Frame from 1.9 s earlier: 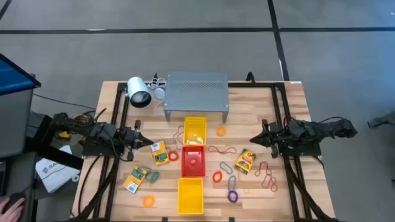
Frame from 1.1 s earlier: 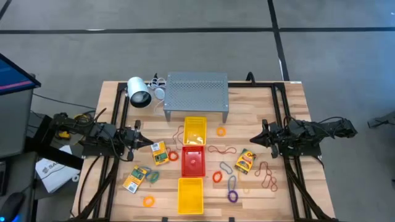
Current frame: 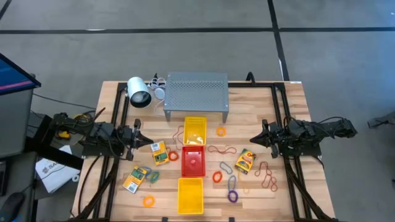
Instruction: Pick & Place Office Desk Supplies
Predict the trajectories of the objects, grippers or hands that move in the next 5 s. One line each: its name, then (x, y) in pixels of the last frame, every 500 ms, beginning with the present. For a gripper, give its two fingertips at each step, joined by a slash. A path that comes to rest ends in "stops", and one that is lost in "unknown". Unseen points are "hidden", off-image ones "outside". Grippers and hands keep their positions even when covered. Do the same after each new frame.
robot's left gripper: (154, 142)/(154, 142) (149, 135)/(148, 135) (150, 135)/(150, 136) (159, 142)/(159, 143) (159, 138)/(159, 138) (160, 138)/(160, 139) stops
robot's right gripper: (249, 140)/(249, 140) (249, 140)/(249, 140) (250, 138)/(250, 138) (253, 134)/(253, 134) (251, 127)/(251, 127) (229, 139)/(229, 133) (220, 147)/(220, 138) (221, 138)/(222, 130) (221, 140)/(223, 132) (222, 139)/(222, 136) (219, 139)/(219, 139)

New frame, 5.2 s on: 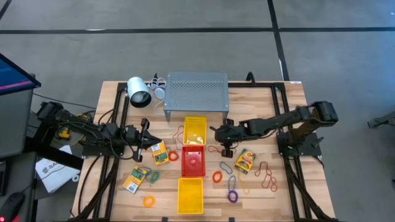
orange spiral hair tie: hidden (212, 146) (204, 160) (195, 172) (189, 174) (188, 169) (187, 165) (186, 164) (186, 164) (187, 165) (182, 164)
robot's left gripper: (162, 140)/(162, 141) (161, 141)/(161, 142) (164, 148)/(163, 150) (174, 158)/(170, 164) (183, 167)/(178, 174) (186, 161)/(181, 169) (188, 161)/(183, 168) (188, 162)/(183, 169) (188, 162)/(187, 163) stops
robot's right gripper: (217, 141)/(217, 141) (213, 151)/(213, 151) (205, 166)/(205, 166) (197, 178)/(196, 178) (191, 179)/(191, 178) (191, 177)/(191, 177) (189, 172)/(189, 172) (189, 170)/(189, 170) (189, 170)/(189, 170) (189, 171)/(188, 168) (193, 172)/(187, 161)

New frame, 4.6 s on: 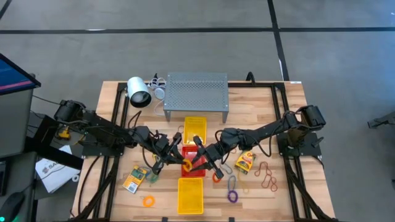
orange spiral hair tie: (187, 165) (181, 163) (175, 162) (173, 156) (171, 150) (177, 152) (184, 156) (191, 160) (193, 162) (194, 162) (196, 164)
robot's left gripper: (187, 163)/(186, 164) (184, 163)/(184, 163) (174, 160)/(174, 161) (173, 156)/(173, 156) (169, 148)/(169, 148) (177, 151)/(177, 151) (186, 156)/(185, 156) (190, 158)/(190, 159) (192, 160)/(192, 161) stops
robot's right gripper: (189, 171)/(187, 167) (195, 171)/(188, 160) (205, 160)/(202, 147) (220, 157)/(218, 144) (235, 156)/(233, 144) (239, 157)/(236, 145) (238, 154)/(235, 143) stops

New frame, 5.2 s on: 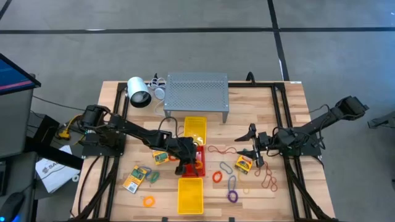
robot's left gripper: (195, 163)/(195, 164) (192, 163)/(192, 164) (193, 162)/(192, 165) (197, 157)/(196, 162) (190, 149)/(189, 154) (177, 142)/(175, 148) (175, 143)/(173, 149) (168, 140)/(168, 146) (174, 140)/(173, 146) (175, 143)/(174, 148) (176, 138)/(175, 143)

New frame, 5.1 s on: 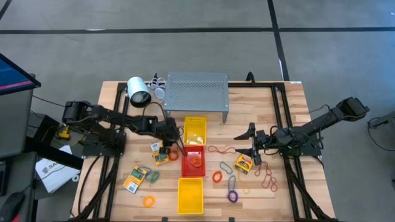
robot's left gripper: (176, 137)/(176, 142) (176, 136)/(176, 140) (175, 134)/(176, 139) (175, 133)/(176, 137) (174, 135)/(175, 139) (175, 136)/(175, 137) (173, 136)/(173, 136) (170, 134)/(170, 134) (168, 134)/(168, 134) (166, 136)/(166, 136) (165, 133)/(165, 133)

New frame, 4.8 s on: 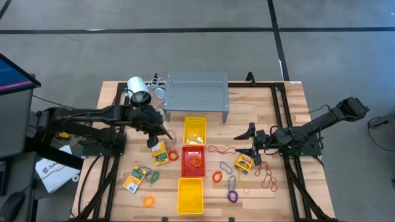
long red rubber band: (170, 140) (173, 138) (173, 140) (175, 149) (183, 153) (184, 154) (185, 156) (185, 159) (185, 162) (185, 178) (188, 191)
robot's left gripper: (165, 134)/(165, 134) (168, 133)/(168, 133) (171, 135)/(171, 135) (175, 145)/(175, 145) (181, 151)/(181, 151) (181, 150)/(181, 150) (181, 150)/(181, 150) (182, 148)/(182, 150) (182, 145)/(179, 151) (180, 146)/(177, 152) (176, 147)/(174, 152)
robot's right gripper: (235, 150)/(233, 139) (235, 150)/(233, 139) (224, 149)/(223, 139) (200, 156)/(198, 144) (187, 160)/(185, 148) (182, 163)/(179, 152) (180, 158)/(180, 157) (181, 158)/(181, 158) (182, 164)/(182, 164) (183, 186)/(183, 186) (185, 191)/(185, 191)

